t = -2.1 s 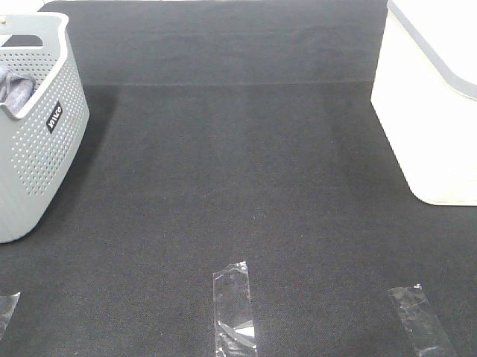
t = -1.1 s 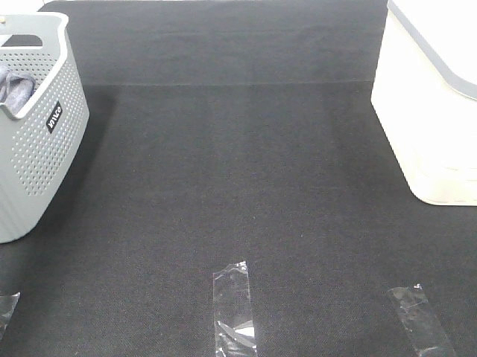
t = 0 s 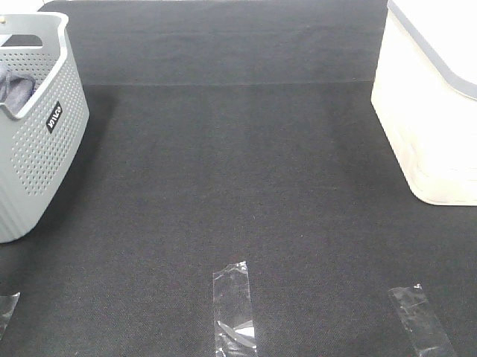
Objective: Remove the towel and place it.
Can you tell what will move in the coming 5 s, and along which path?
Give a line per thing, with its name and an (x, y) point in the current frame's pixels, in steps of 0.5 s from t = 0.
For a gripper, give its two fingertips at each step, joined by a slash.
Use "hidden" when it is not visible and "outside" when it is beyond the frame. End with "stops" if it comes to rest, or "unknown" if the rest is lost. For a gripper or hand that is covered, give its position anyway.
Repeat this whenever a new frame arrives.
gray towel: (13, 91) (13, 91) (13, 91) (13, 91) (13, 91) (13, 91) (14, 91) (14, 91) (16, 84) (22, 57) (55, 47)

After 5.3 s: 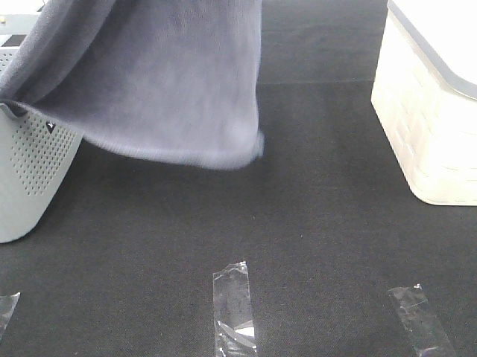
gray towel: (153, 78) (169, 88) (171, 87) (171, 84) (171, 85) (172, 85) (172, 85) (172, 85) (171, 85) (177, 86) (177, 106)
right gripper: outside outside (382, 165)/(414, 132) (326, 138)/(333, 118) (279, 190)/(282, 173) (260, 180)/(274, 161) (250, 178)/(266, 161) (240, 177)/(258, 161) (231, 176)/(250, 162) (236, 170)/(241, 164) (248, 177)/(250, 171)

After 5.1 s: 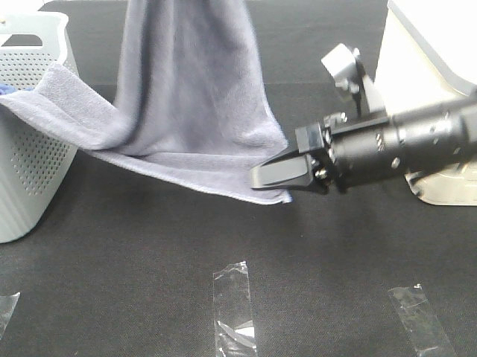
gray towel: (177, 112) (201, 113) (217, 91) (248, 91) (261, 84) (248, 93) (253, 90) (261, 67) (262, 57) (264, 78) (272, 104)
left gripper: outside (177, 14)/(182, 14) (205, 10)/(211, 10) outside outside outside outside outside outside outside (136, 82)/(142, 82)
right gripper: (251, 178)/(253, 173) (318, 165)/(316, 160) (394, 77)/(390, 74) outside outside (370, 22)/(365, 21) outside outside outside outside (367, 72)/(362, 70)

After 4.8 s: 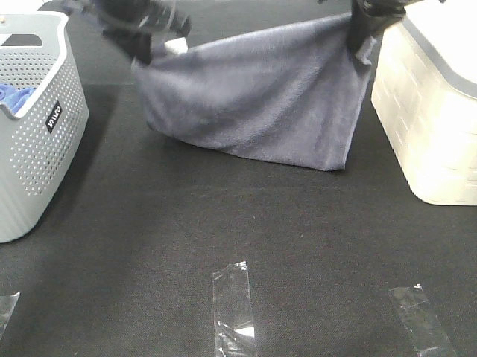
gray towel: (267, 95) (279, 119) (279, 145) (261, 198) (253, 234) (250, 253) stops
left gripper: (142, 62)/(148, 62) (130, 112)/(137, 112) (148, 170)/(155, 170) (97, 261)/(105, 261) outside outside outside outside outside outside (108, 141)/(177, 160)
right gripper: (356, 51)/(351, 49) (383, 104)/(377, 102) (411, 155)/(405, 153) (441, 247)/(434, 245) outside outside outside outside outside outside (434, 138)/(376, 137)

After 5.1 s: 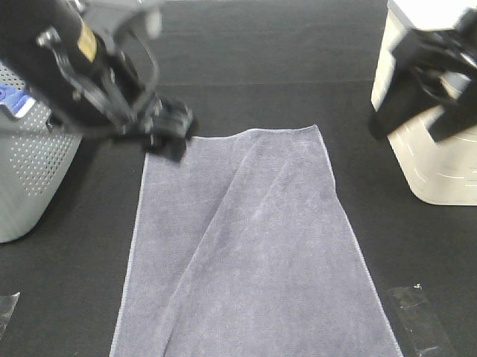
gray towel: (249, 254) (249, 254) (249, 254) (249, 254) (249, 254) (249, 254) (249, 253) (250, 253) (250, 253) (250, 252) (244, 239)
left gripper: (108, 141)/(177, 160) (117, 141)/(178, 152) (125, 141)/(179, 143) (125, 140)/(175, 139) (122, 139)/(171, 138) (127, 141)/(174, 139) (133, 143)/(177, 139) (139, 144)/(178, 141) (146, 147)/(175, 145) (156, 146)/(162, 146) (151, 105)/(156, 105)
right gripper: (434, 138)/(376, 137) (387, 127)/(343, 129) (340, 115)/(309, 121) (326, 118)/(301, 125) (331, 126)/(309, 133) (327, 127)/(312, 131) (324, 128)/(315, 130) (321, 129)/(317, 129) (321, 129)/(316, 129) (320, 129)/(315, 129) (315, 110)/(310, 110)

